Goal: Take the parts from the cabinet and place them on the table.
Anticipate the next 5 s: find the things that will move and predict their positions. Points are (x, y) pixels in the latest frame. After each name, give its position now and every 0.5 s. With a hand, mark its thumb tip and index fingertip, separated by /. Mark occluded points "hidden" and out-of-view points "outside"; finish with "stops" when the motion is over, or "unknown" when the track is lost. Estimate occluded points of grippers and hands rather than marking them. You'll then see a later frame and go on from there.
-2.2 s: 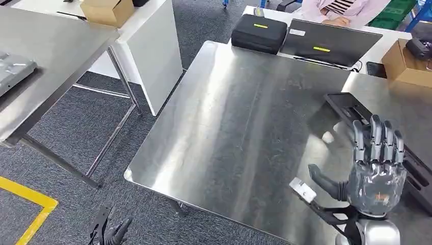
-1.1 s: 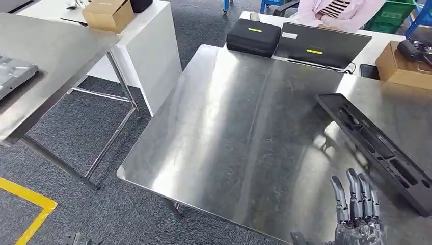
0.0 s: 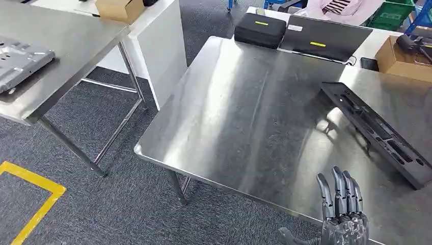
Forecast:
right robot hand: (281, 229)/(319, 175) (279, 236)/(319, 182) (272, 234)/(312, 175) (274, 231)/(312, 172) (279, 221)/(314, 167) (282, 227)/(315, 173) (283, 228)/(315, 177) outside outside outside outside

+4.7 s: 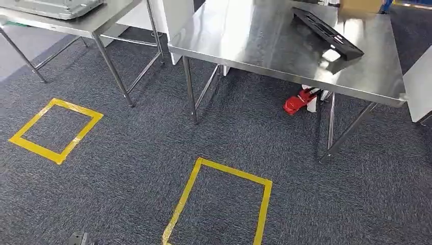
left robot hand: outside outside outside outside (115, 240)/(105, 235) (122, 240)/(112, 234) (123, 241)/(114, 233) (126, 240)/(117, 234) (127, 235)/(118, 227) (128, 235)/(119, 229) (129, 236)/(119, 231)

